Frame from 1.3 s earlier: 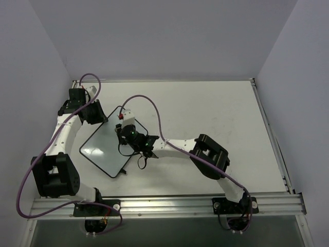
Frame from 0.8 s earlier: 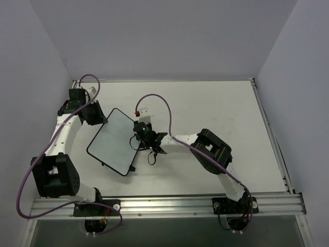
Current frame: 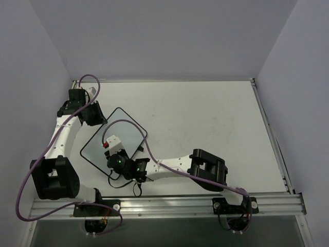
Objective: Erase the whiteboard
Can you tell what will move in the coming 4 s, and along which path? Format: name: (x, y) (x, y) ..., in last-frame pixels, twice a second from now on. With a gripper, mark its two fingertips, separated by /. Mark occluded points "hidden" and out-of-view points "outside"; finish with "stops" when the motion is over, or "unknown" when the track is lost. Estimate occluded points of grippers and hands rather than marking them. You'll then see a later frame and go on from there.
left gripper: (107, 122)/(104, 123) (109, 123)/(105, 124) (109, 125)/(105, 127) (112, 125)/(102, 129) (112, 119)/(99, 125) (109, 109)/(95, 115) (110, 105)/(96, 111) stops
right gripper: (107, 156)/(115, 156) (103, 165)/(111, 164) (104, 165)/(111, 164) (106, 161)/(113, 159) (111, 150)/(119, 149) (127, 127)/(136, 127) (170, 118)/(179, 118) (182, 121)/(192, 123) (177, 120)/(201, 122)

